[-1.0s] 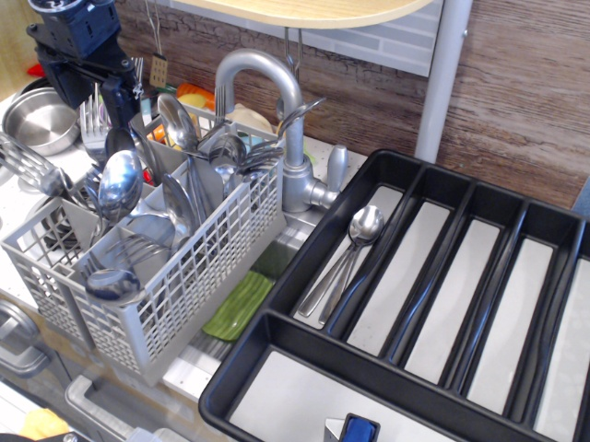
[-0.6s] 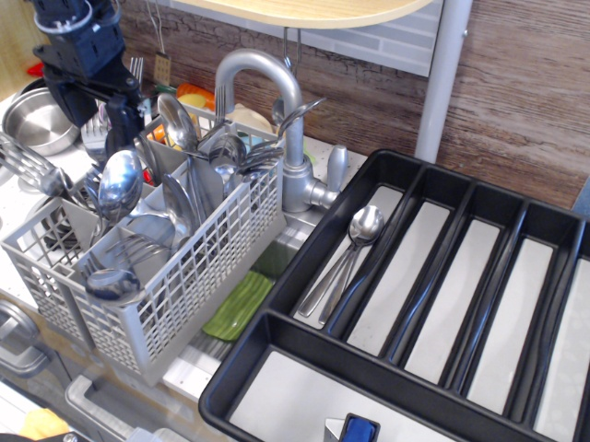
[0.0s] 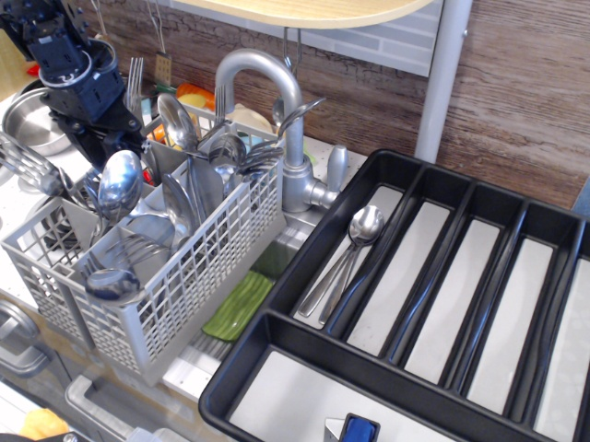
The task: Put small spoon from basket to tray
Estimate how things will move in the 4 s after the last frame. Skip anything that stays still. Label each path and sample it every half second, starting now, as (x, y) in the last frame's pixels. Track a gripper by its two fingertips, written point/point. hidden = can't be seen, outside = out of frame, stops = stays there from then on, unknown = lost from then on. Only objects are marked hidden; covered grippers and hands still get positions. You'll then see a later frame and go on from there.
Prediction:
small steel spoon: (134, 189) (137, 184) (142, 145) (208, 71) (271, 106) (276, 180) (299, 196) (304, 190) (318, 245)
black robot gripper: (104, 171)/(124, 168) (118, 157)/(128, 153) (116, 98)/(129, 93) (192, 15)/(205, 11) (254, 46)/(267, 41) (261, 140)/(275, 136) (275, 166)/(289, 160) (282, 161)/(296, 156) (278, 147)/(309, 168)

